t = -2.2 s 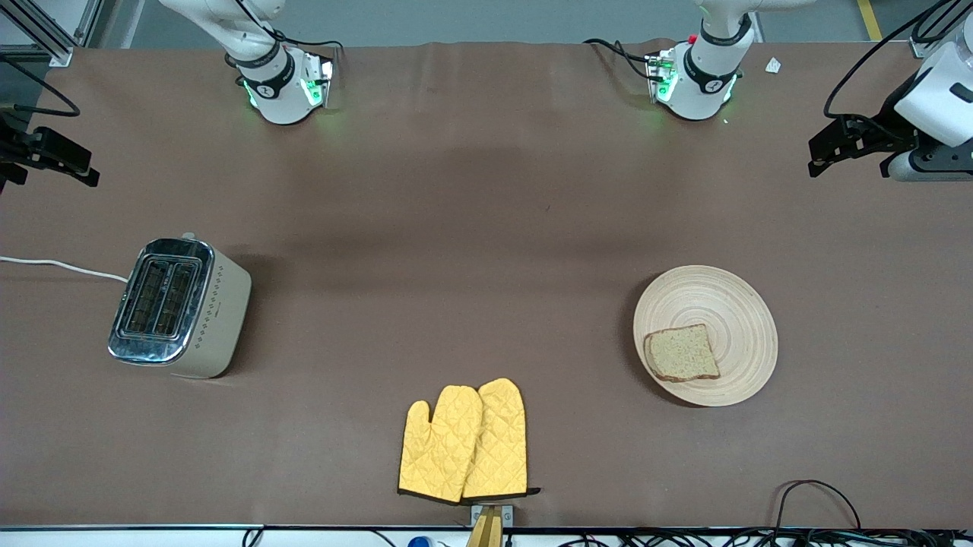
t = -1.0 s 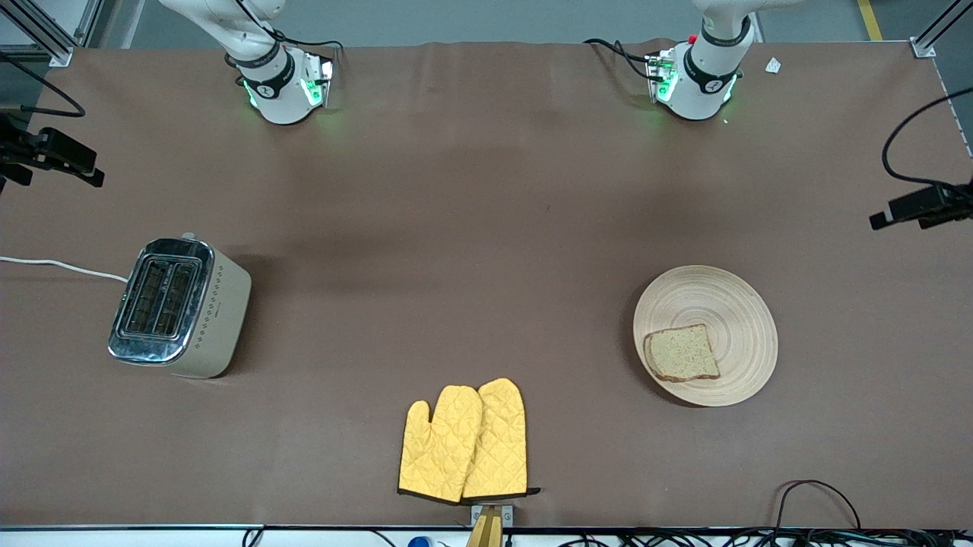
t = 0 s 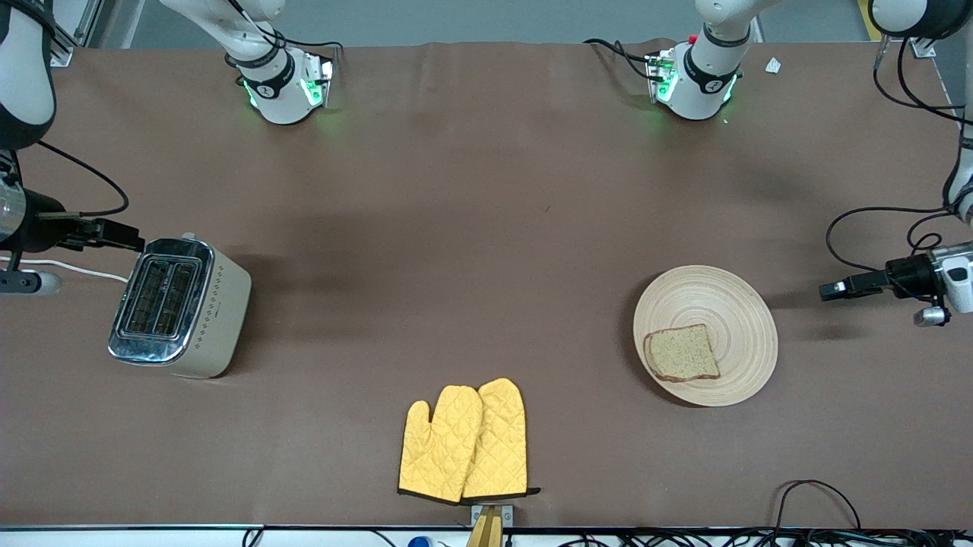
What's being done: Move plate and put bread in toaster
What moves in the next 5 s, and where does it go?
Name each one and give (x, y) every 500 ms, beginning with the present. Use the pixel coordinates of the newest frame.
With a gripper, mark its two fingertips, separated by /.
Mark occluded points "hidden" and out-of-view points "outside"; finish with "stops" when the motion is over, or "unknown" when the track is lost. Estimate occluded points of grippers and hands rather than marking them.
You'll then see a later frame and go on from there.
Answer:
round wooden plate: (705, 336) (705, 336) (705, 336) (705, 336) (702, 337) (686, 336) (647, 319) (608, 302) (545, 284) (488, 278) (470, 276)
slice of bread: (681, 352) (681, 352) (681, 352) (681, 352) (678, 355) (660, 356) (616, 335) (572, 315) (509, 295) (453, 289) (437, 288)
robot's left gripper: (823, 292)/(823, 297) (801, 307)/(799, 310) (787, 321)/(787, 323) (770, 332)/(770, 333) (759, 337)/(760, 337) (751, 339)/(751, 339) (734, 340)/(734, 341) (676, 326)/(676, 328) (603, 309)/(604, 311) (540, 300)/(541, 302) (524, 298)/(525, 300)
robot's right gripper: (83, 245)/(140, 246) (122, 258)/(175, 256) (193, 245)/(241, 240) (263, 265)/(302, 265) (317, 264)/(353, 262) (329, 277)/(364, 277) (346, 277)/(380, 278) (344, 277)/(378, 278) (338, 277)/(371, 280) (330, 280)/(362, 281) (329, 289)/(360, 290)

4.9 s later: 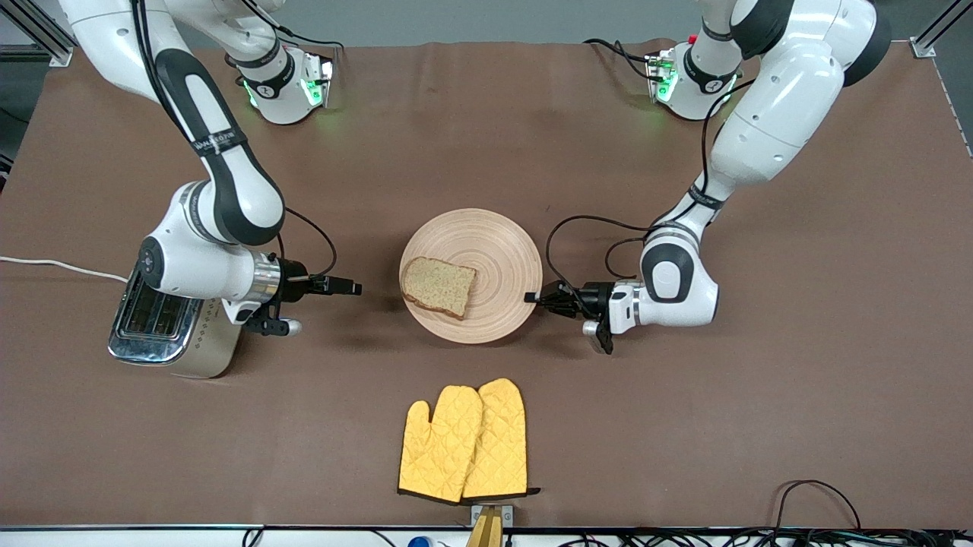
slice of bread: (438, 287) (430, 293) (429, 295) (429, 295) (429, 295) (431, 295) (432, 296) (404, 281) (313, 236) (223, 190) (153, 204)
robot's left gripper: (525, 297)/(526, 299) (513, 300)/(515, 302) (509, 304)/(516, 311) (539, 327)/(558, 333) (662, 357)/(691, 363) (765, 330)/(803, 339) (838, 275)/(889, 278) (825, 209)/(884, 208) (842, 193)/(908, 189) (817, 191)/(884, 190) (815, 190)/(882, 192)
robot's right gripper: (328, 288)/(359, 290) (332, 290)/(363, 291) (344, 286)/(382, 286) (371, 289)/(408, 291) (389, 289)/(416, 292) (391, 290)/(414, 292) (402, 292)/(403, 292) (396, 283)/(398, 283) (309, 249)/(311, 250) (220, 191)/(222, 192) (148, 195)/(150, 195)

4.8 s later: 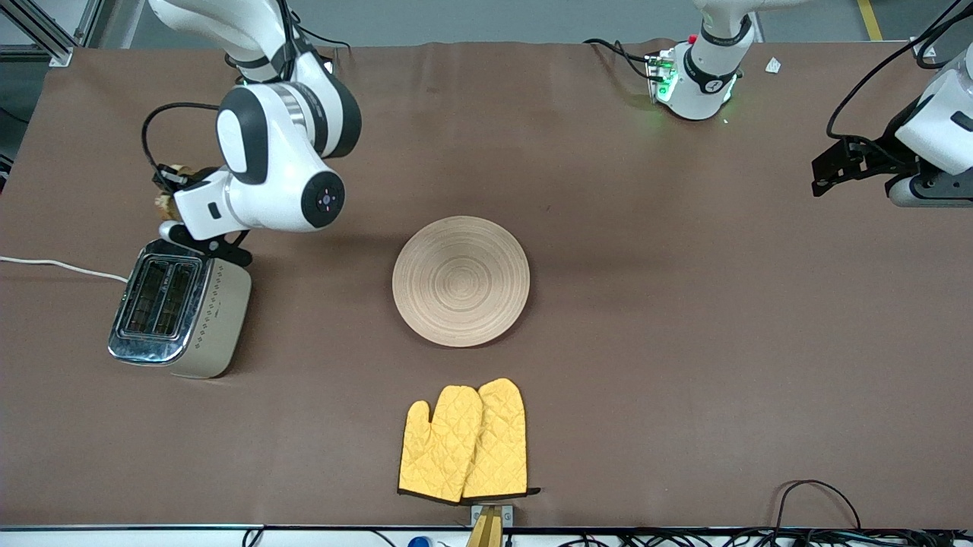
slice of bread: (170, 190) (130, 224) (149, 258) (156, 273) (162, 289) (167, 299) (164, 293) (167, 293) (170, 287) (173, 289) (170, 305)
robot's right gripper: (168, 188)/(170, 189) (117, 213)/(119, 214) (136, 249)/(138, 250) (163, 273)/(164, 273) (160, 279)/(161, 280) (161, 285)/(163, 286) (157, 276)/(158, 277) (164, 267)/(166, 267) (162, 259)/(164, 260) (160, 262)/(168, 264) (144, 276)/(190, 284)

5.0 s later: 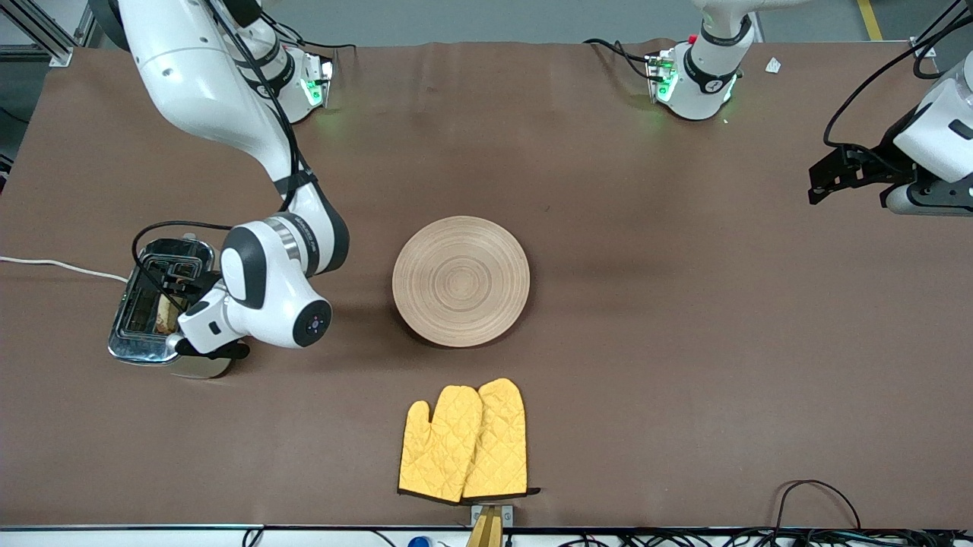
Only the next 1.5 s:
robot's right gripper: (144, 276)/(191, 284) (168, 236)/(230, 252) (96, 184)/(159, 197) (8, 149)/(70, 155)

